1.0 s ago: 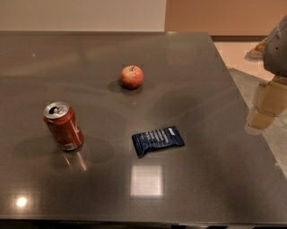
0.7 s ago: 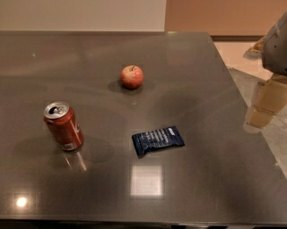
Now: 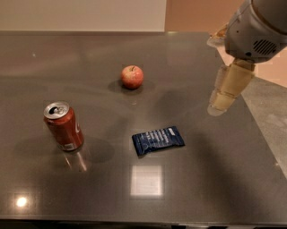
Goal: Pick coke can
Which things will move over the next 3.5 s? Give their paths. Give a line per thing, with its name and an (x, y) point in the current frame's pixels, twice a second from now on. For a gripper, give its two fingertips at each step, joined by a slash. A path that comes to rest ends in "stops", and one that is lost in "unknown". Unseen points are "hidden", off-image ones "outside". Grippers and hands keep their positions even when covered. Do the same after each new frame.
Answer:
robot gripper: (214, 112)/(209, 43) (184, 108)/(178, 40) (160, 111)/(151, 44) (140, 117)/(127, 51) (121, 126)/(107, 60) (108, 139)/(94, 73) (109, 159)/(91, 93) (109, 173)/(89, 107)

